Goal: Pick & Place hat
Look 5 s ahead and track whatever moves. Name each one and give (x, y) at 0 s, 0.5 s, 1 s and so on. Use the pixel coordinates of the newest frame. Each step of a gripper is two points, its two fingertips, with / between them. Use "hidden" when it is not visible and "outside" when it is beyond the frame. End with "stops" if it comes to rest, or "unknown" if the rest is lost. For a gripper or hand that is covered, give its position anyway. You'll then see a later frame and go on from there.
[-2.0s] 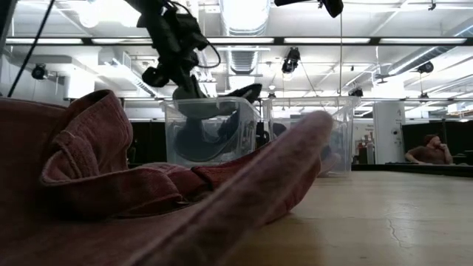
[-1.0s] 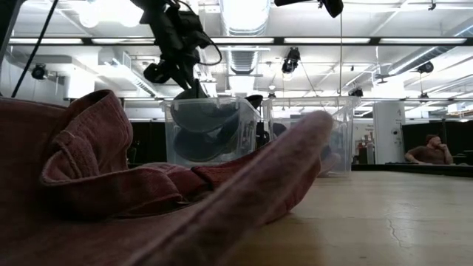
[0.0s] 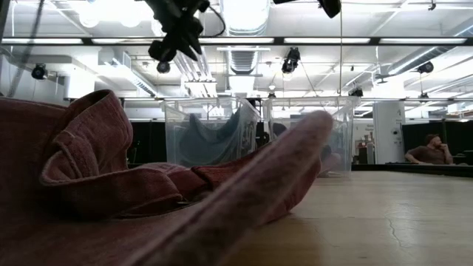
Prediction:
red visor hat: (148, 185) (148, 185) (148, 185) (148, 185) (148, 185) (150, 185) (154, 185) (159, 185) (166, 72) (274, 41) (287, 54)
robot's left gripper: (198, 57)/(201, 52) (193, 34)/(196, 28) (178, 5)/outside (176, 2)/outside (176, 3)/outside (176, 4)/outside (176, 5)/outside (176, 8)/(178, 2) stops
robot's right gripper: (273, 2)/(274, 2) outside outside/(296, 1) outside outside (282, 80)/(357, 144) (243, 123)/(289, 163) (247, 147)/(250, 149) (267, 55)/(268, 56) (312, 29)/(312, 29) (323, 36)/(323, 36)

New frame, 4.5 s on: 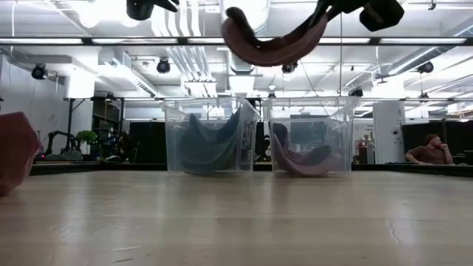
red visor hat: (274, 41) (287, 54) (301, 68) (299, 92) (302, 110) (308, 132) (308, 136) stops
robot's left gripper: (176, 8)/(178, 2) (176, 8)/(178, 3) (177, 12)/(179, 7) (177, 13)/(179, 7) (177, 13)/(179, 7) (177, 13)/(179, 7) (170, 17)/(172, 11) (157, 17)/(159, 10) (116, 26)/(115, 17) outside (78, 11)/outside
robot's right gripper: (312, 29)/(312, 29) (323, 36)/(323, 36) (326, 56)/(326, 57) (324, 78)/(324, 78) (321, 83)/(323, 84) (313, 71)/(327, 80) (289, 36)/(300, 49) (272, 24)/(283, 40) (257, 30)/(268, 46) (252, 34)/(264, 50) (244, 22)/(258, 40)

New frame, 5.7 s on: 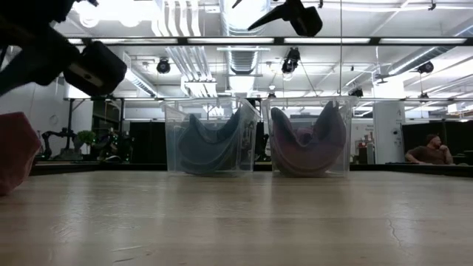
red visor hat: (13, 152) (13, 152) hidden hidden (52, 32) (68, 34) (73, 35) (72, 32) (72, 30) (72, 27) (72, 25)
robot's left gripper: outside outside outside (59, 36)/(57, 35) outside (144, 7)/(143, 7) (142, 8)/(141, 8) (132, 5)/(131, 4) (132, 7)/(131, 6) outside outside
robot's right gripper: (234, 9)/(248, 28) (233, 7)/(246, 26) (233, 7)/(246, 26) outside/(248, 12) outside outside outside/(163, 0) outside/(159, 14) outside/(162, 0) outside/(165, 10) outside

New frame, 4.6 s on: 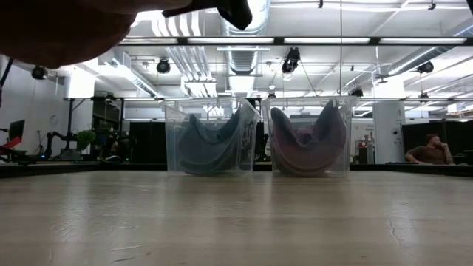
red visor hat: (72, 27) (72, 24) (72, 24) (77, 25) (155, 27) (253, 30) (286, 54) (294, 82) (301, 105) (306, 118) (308, 126)
robot's right gripper: outside/(166, 13) outside outside outside outside/(227, 0) (291, 2)/(291, 2) (314, 32)/(314, 33) (321, 64)/(321, 64) (319, 82)/(320, 82) (312, 84)/(327, 85) (303, 60)/(317, 61)

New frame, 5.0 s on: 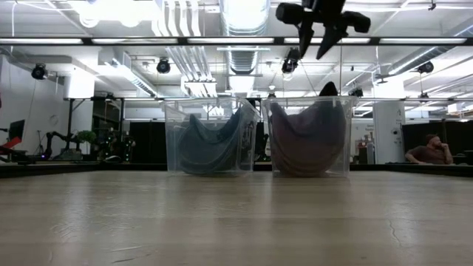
robot's left gripper: outside outside outside outside outside outside outside (92, 0)/(92, 0) (91, 7)/(91, 7) (92, 13)/(92, 13) (104, 24)/(104, 24)
robot's right gripper: (303, 60)/(317, 61) (285, 53)/(286, 54) (229, 11)/(229, 11) (276, 15)/(276, 15) (311, 30)/(311, 30) (330, 78)/(330, 78) (331, 61)/(331, 61) (343, 59)/(343, 59) (355, 50)/(355, 50) (369, 45)/(368, 46) (370, 46)/(370, 46)

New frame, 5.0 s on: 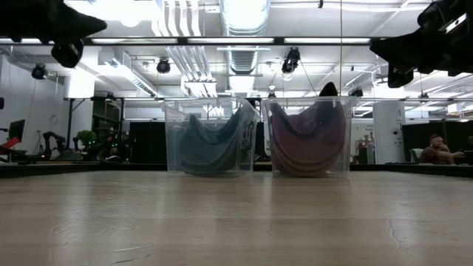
robot's left gripper: (104, 24)/(104, 24) (109, 38)/(109, 38) (116, 54)/(116, 54) (115, 60)/(115, 60) stops
robot's right gripper: (370, 46)/(370, 46) (378, 53)/(378, 53) (379, 58)/(378, 58) stops

